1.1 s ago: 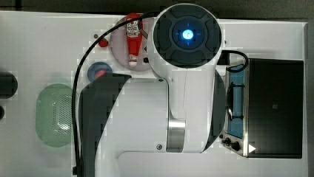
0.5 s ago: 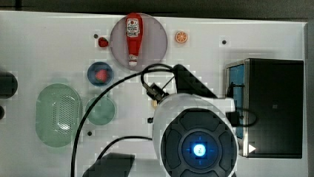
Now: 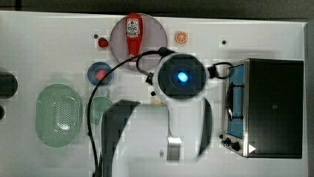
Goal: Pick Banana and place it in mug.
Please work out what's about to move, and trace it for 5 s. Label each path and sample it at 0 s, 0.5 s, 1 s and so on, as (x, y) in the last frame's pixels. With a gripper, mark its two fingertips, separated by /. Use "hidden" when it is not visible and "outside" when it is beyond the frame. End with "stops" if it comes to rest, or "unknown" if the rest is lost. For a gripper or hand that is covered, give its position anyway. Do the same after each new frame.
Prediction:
peeled yellow banana: (163, 108) hidden hidden hidden hidden hidden (170, 83) (140, 93) (107, 103) hidden hidden
gripper: (185, 96)/(158, 84) (178, 98)/(156, 100) (174, 102)/(154, 108) (177, 109)/(161, 113) (164, 106)/(158, 108) (176, 96)/(167, 99) (181, 98)/(169, 99) (124, 103)/(113, 103) (85, 113)/(75, 111) (97, 114)/(85, 111) (108, 116)/(87, 108)

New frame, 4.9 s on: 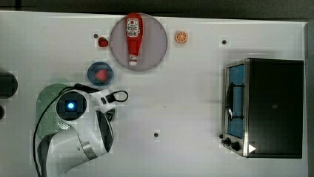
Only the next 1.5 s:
gripper: (106, 115)/(87, 109) (107, 109)/(84, 100) (138, 105)/(111, 87) (210, 115)/(185, 85)

